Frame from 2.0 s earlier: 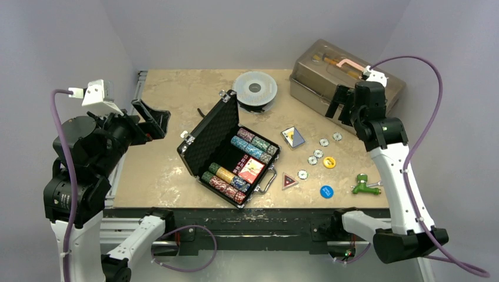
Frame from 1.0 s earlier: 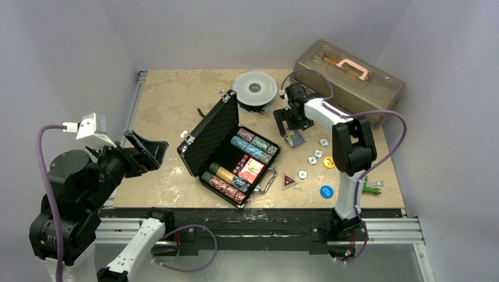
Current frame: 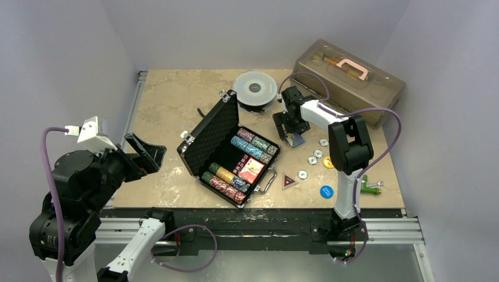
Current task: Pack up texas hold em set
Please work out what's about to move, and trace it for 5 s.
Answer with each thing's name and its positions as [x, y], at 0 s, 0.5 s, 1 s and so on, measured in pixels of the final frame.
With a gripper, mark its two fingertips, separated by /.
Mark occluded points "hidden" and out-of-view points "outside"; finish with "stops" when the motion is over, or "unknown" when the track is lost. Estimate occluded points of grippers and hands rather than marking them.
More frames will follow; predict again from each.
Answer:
blue card deck: [293, 138] [292, 137] [287, 129] [232, 158] stops
robot's left gripper: [141, 154]/[165, 147] [145, 155]/[168, 149] [147, 157]/[171, 153] [151, 171]/[174, 173] [143, 179]/[166, 187] [138, 178]/[162, 186] stops
robot's right gripper: [283, 138]/[298, 134] [286, 137]/[298, 135] [281, 121]/[293, 129] [228, 149]/[239, 157] [232, 147]/[241, 157] [230, 150]/[239, 160] [227, 151]/[236, 161] [227, 152]/[236, 161] [227, 152]/[237, 161] [224, 153]/[239, 163] [234, 143]/[252, 147]

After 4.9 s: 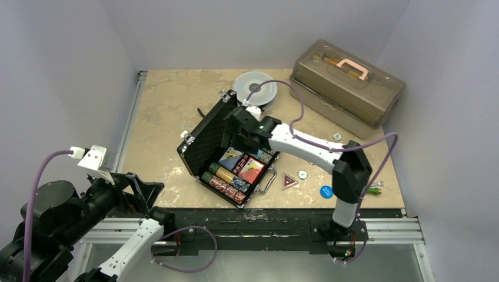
robot's left gripper: [138, 176]/[163, 183] [148, 166]/[172, 169] [154, 158]/[177, 156] [157, 160]/[179, 160] [154, 164]/[176, 165] stops
robot's right gripper: [225, 145]/[243, 149] [307, 138]/[325, 152] [283, 175]/[304, 184] [279, 166]/[292, 185] [281, 169]/[291, 188] [282, 169]/[290, 184] [283, 171]/[291, 184] [284, 174]/[289, 182] [281, 168]/[290, 181] [271, 170]/[292, 176] [272, 177]/[293, 176]

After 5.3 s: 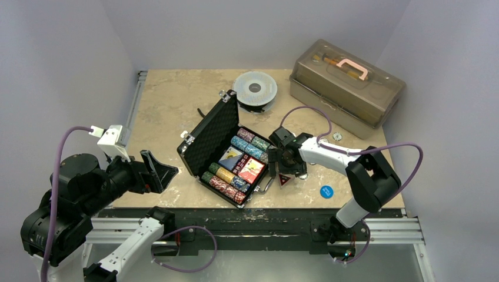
red and black triangular marker: [285, 180] [285, 180] [285, 180] [286, 179] [283, 172] [251, 156] [225, 156] [228, 158] [229, 155] stops
robot's left gripper: [155, 166]/[178, 168] [156, 165]/[178, 168] [156, 165]/[178, 168] [156, 165]/[178, 168] [158, 164]/[180, 167] [158, 165]/[180, 167] [150, 168]/[173, 172] [148, 168]/[171, 172] [147, 168]/[170, 172] [150, 167]/[174, 170] [166, 152]/[188, 152]
robot's right gripper: [274, 177]/[293, 176] [277, 180]/[295, 179] [278, 179]/[293, 178] [279, 179]/[292, 179] [281, 171]/[294, 173] [244, 153]/[255, 160] [222, 156]/[233, 164] [225, 155]/[235, 162] [227, 151]/[237, 159] [235, 142]/[255, 153] [325, 160]/[340, 178]

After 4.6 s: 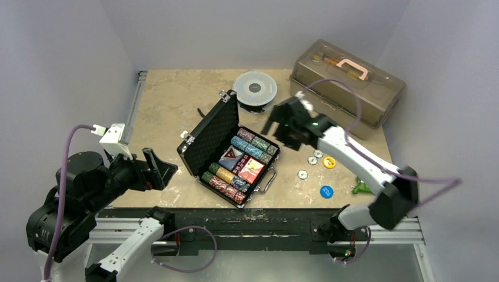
blue round button: [327, 192] [327, 192] [327, 192] [327, 192] [327, 192] [327, 192] [326, 189] [319, 173] [274, 158] [254, 163] [247, 161]
robot's left gripper: [154, 164]/[177, 166] [167, 152]/[188, 151] [167, 153]/[188, 152] [168, 154]/[189, 153] [168, 155]/[188, 154] [167, 155]/[187, 154] [166, 157]/[187, 156] stops
robot's right gripper: [263, 132]/[283, 143] [329, 175]/[341, 194] [324, 183]/[335, 200] [322, 183]/[331, 197] [323, 183]/[330, 197] [324, 185]/[330, 197] [323, 187]/[328, 195] [317, 170]/[323, 178] [263, 152]/[271, 156] [242, 162]/[252, 164] [240, 159]/[249, 159]

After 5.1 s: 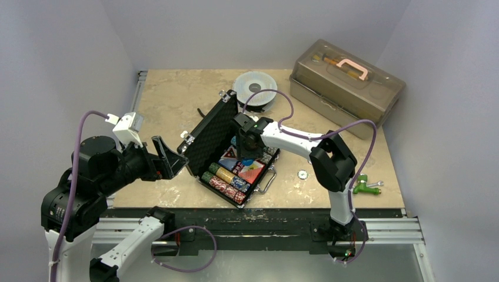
blue round button: [247, 160] [255, 165] stops
robot's right gripper: [242, 159]/[251, 159] [250, 166]/[259, 165] [245, 165]/[264, 163] [309, 143]/[329, 153] [321, 155]/[336, 165] [323, 159]/[334, 167] [323, 160]/[333, 167] [323, 159]/[334, 166] [324, 159]/[332, 164] [325, 156]/[333, 160] [318, 150]/[327, 154]

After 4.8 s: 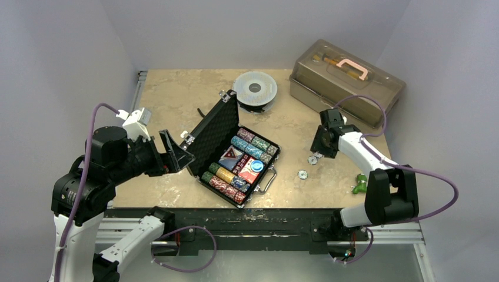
yellow round button: hidden [377, 174] [378, 173] [378, 173] [378, 172] [375, 171] [372, 169] [371, 167] [369, 166] [346, 155] [337, 158]
robot's right gripper: [316, 151]/[324, 154] [337, 145]/[351, 157] [371, 153]/[381, 173] [376, 164]/[385, 183] [378, 162]/[387, 180] [375, 161]/[383, 176] [370, 161]/[377, 173] [371, 163]/[377, 173] [369, 163]/[375, 171] [346, 151]/[352, 158] [335, 153]/[340, 160]

